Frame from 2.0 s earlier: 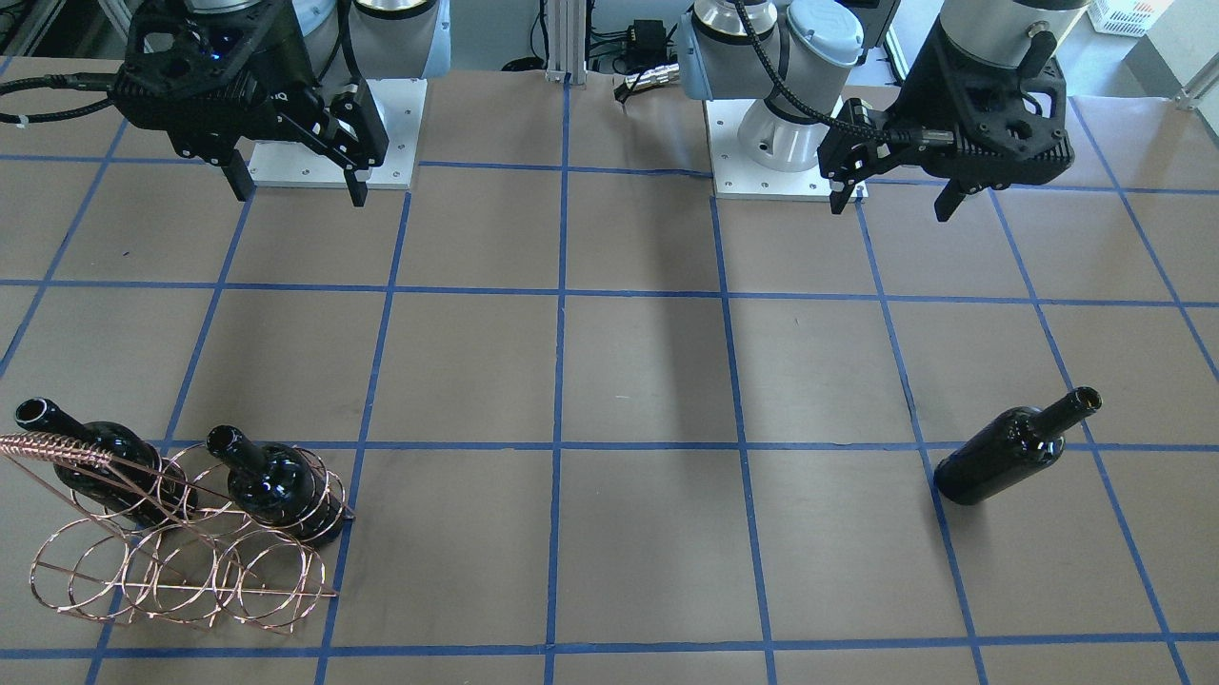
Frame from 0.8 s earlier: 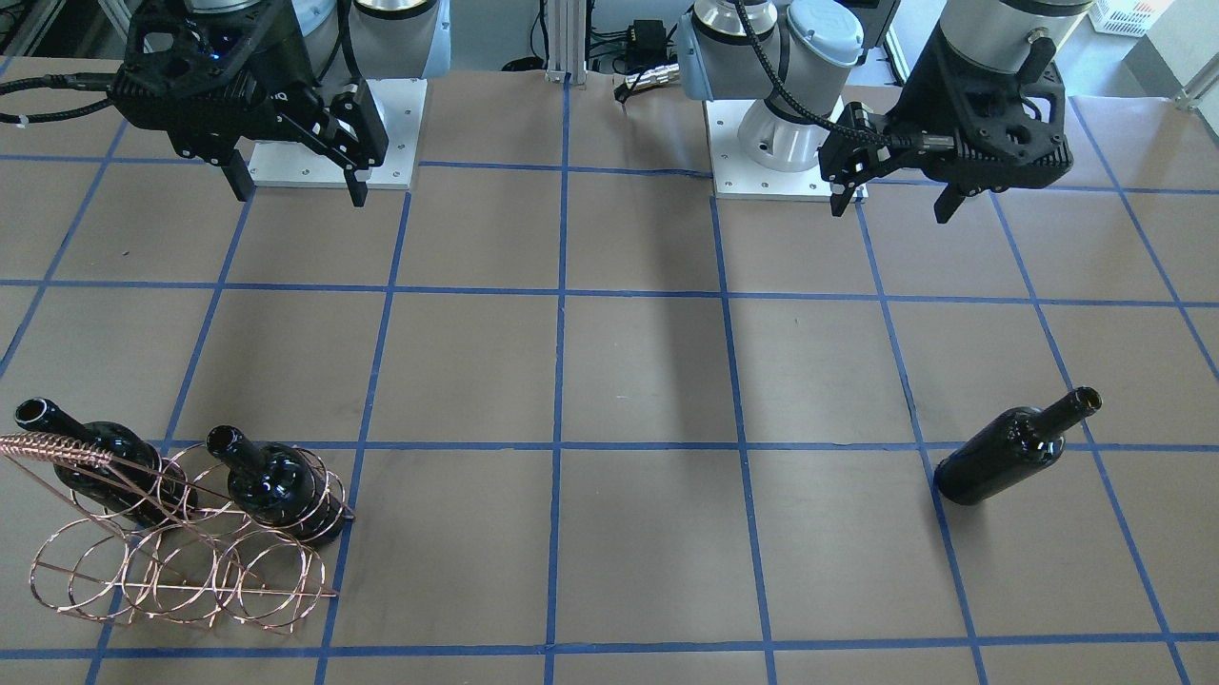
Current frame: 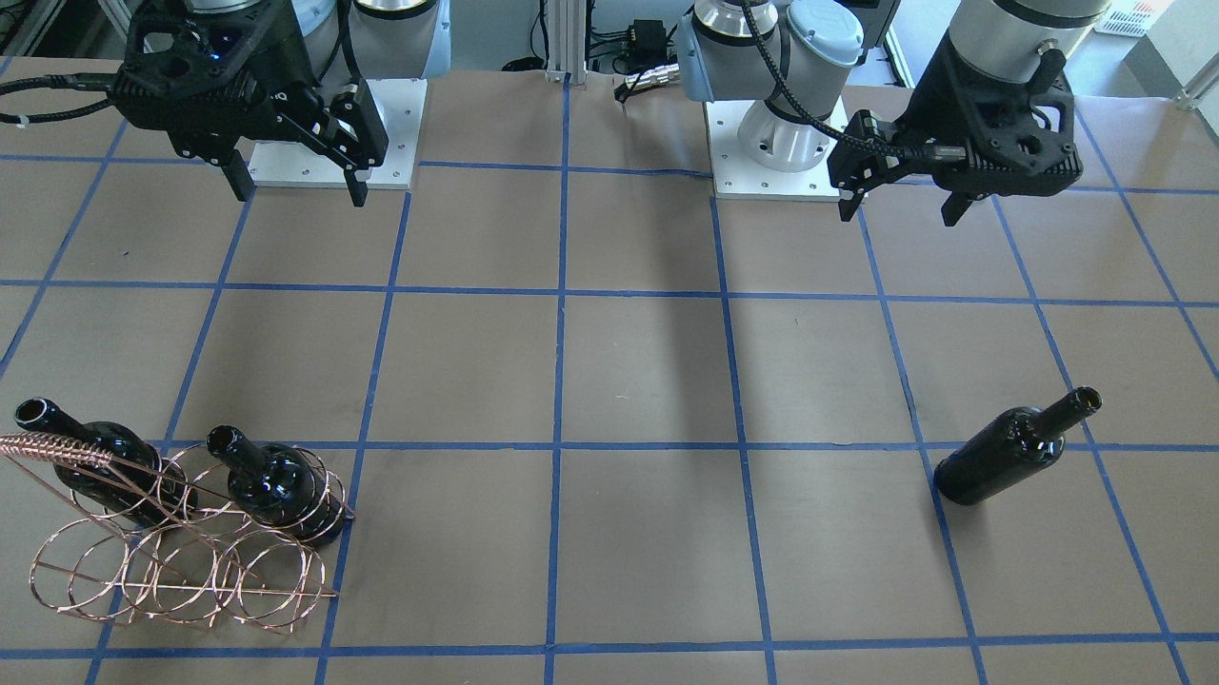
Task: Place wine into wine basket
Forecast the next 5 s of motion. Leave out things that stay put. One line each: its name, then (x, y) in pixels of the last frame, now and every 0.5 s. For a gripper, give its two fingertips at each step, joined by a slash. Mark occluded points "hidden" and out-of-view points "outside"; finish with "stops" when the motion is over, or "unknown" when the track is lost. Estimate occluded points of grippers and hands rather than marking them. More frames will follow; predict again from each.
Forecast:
dark wine bottle: (1008, 451) (1008, 451) (1008, 451) (1008, 451) (1008, 451) (1008, 451) (1008, 451) (1008, 449) (1008, 443) (1008, 437) (987, 425)
robot's left gripper: (939, 221)/(845, 216) (992, 228)/(903, 230) (1083, 275)/(996, 283) (1132, 340)/(1046, 350) (1125, 402)/(1041, 404) (1095, 417)/(1016, 418) (1092, 417)/(1015, 419) (1088, 417)/(1018, 419) (1073, 419)/(1025, 420) (1062, 408)/(1035, 408) (1057, 389)/(1028, 391)

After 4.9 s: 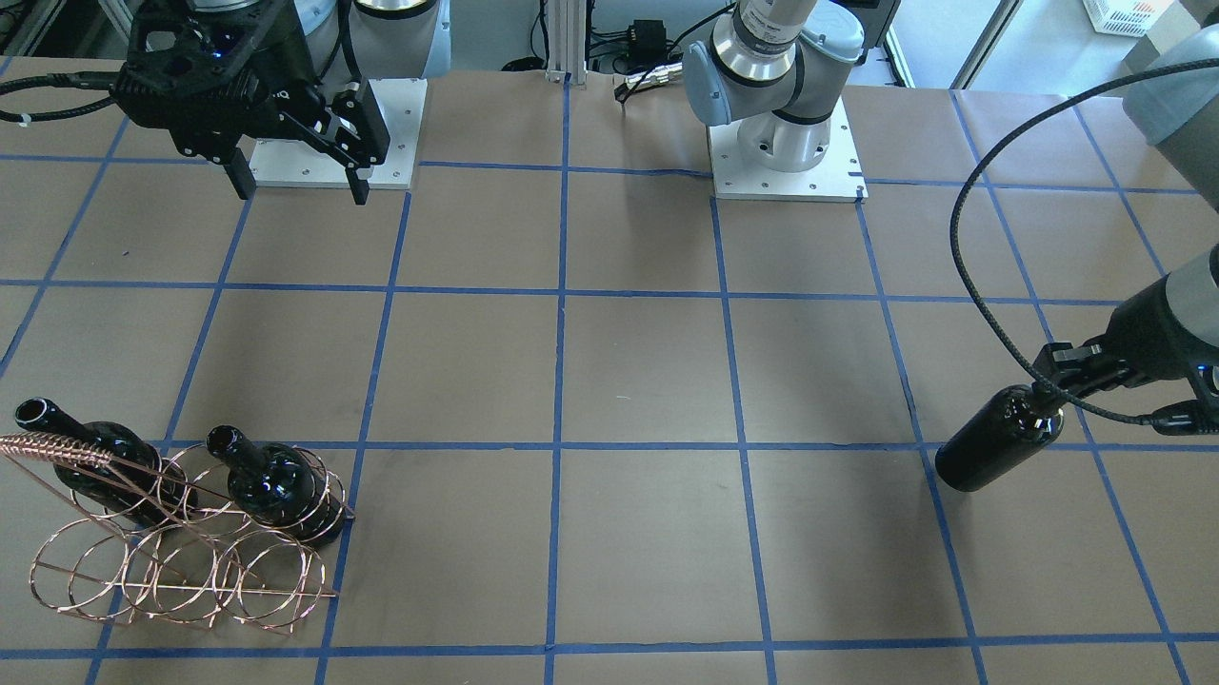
dark wine bottle: (1008, 432) (899, 394) (790, 357) (702, 324) (640, 299) (621, 296) (604, 292) (594, 287) stops
robot's left gripper: (1063, 394)/(1034, 395) (973, 361)/(943, 365) (831, 315)/(802, 317) (726, 276)/(699, 278) (665, 253)/(638, 254) (634, 247)/(607, 247) (629, 251)/(602, 252) (611, 243)/(585, 243) (611, 242)/(585, 242) (611, 241)/(584, 241) (630, 236)/(568, 237)

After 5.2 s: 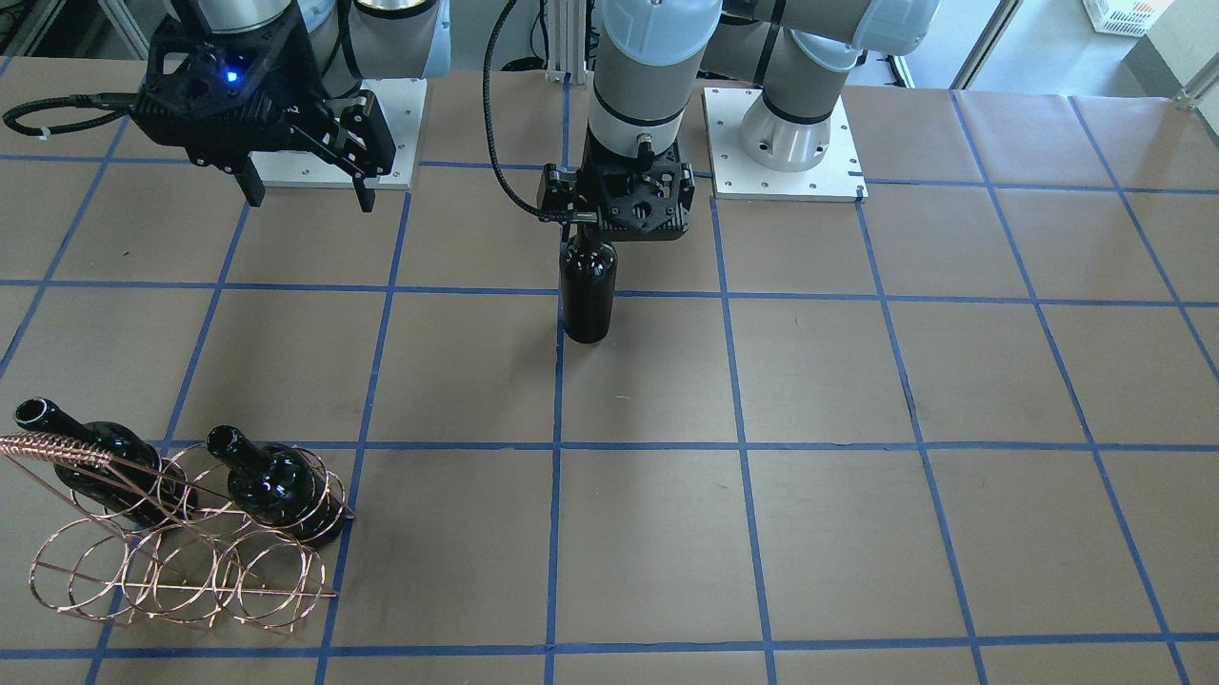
dark wine bottle: (589, 282) (589, 282) (589, 282) (589, 282) (589, 282) (589, 282) (585, 282) (574, 283) (543, 288) (392, 314) (241, 340)
robot's left gripper: (644, 235)/(569, 236) (725, 241)/(638, 248) (895, 285)/(808, 295) (932, 284)/(843, 296) (931, 279)/(844, 290) (930, 276)/(843, 287) (930, 276)/(843, 287) (930, 275)/(843, 287) (921, 264)/(835, 274) (906, 253)/(819, 261) (884, 245)/(794, 250)
robot's right gripper: (363, 208)/(260, 201) (403, 203)/(302, 198) (519, 213)/(425, 208) (618, 225)/(531, 223) (623, 228)/(545, 226) (615, 229)/(543, 223) (606, 229)/(567, 225) (603, 230)/(576, 227) (559, 224)/(530, 221) (369, 218)/(336, 216) (194, 246)/(157, 243)

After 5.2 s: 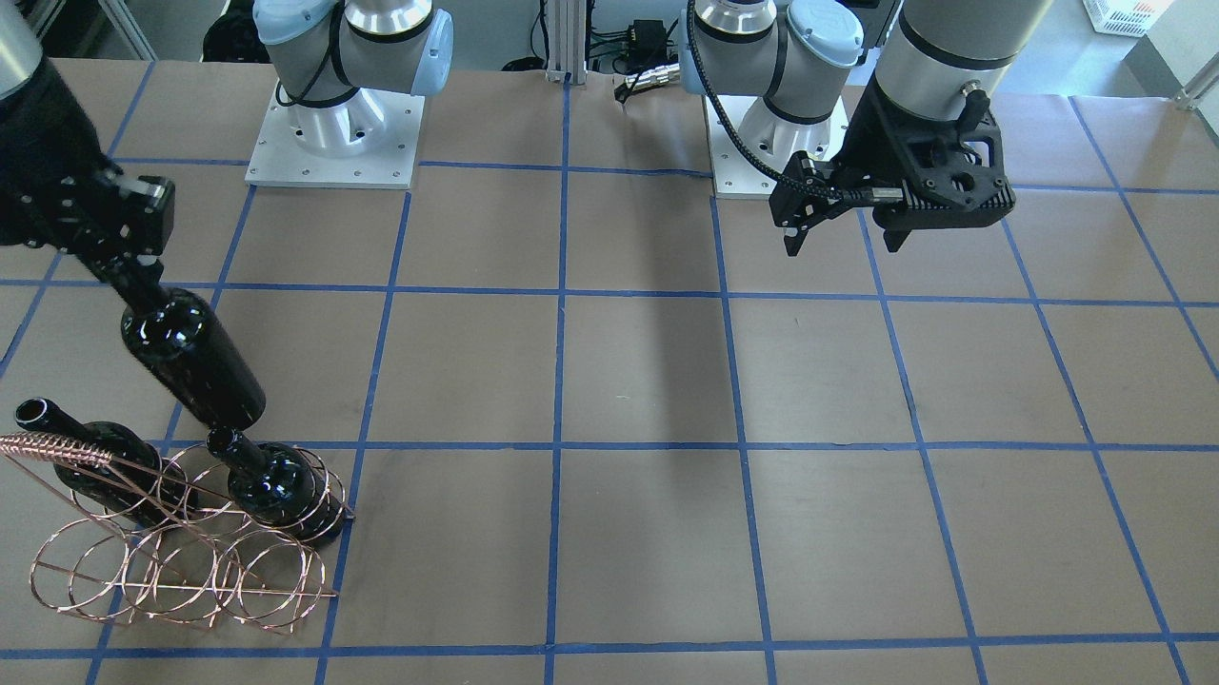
dark wine bottle: (185, 350) (171, 383) (158, 416) (155, 435) (164, 439) (174, 443) (185, 452) (196, 460) stops
robot's right gripper: (148, 274)/(108, 270) (95, 344)/(52, 342) (76, 366)/(33, 364) (88, 373)/(47, 370) (94, 383)/(53, 381) (104, 381)/(64, 378) (117, 377)/(54, 374) (137, 362)/(20, 357) (247, 274)/(131, 275) (342, 248)/(234, 251) (331, 229)/(222, 227)

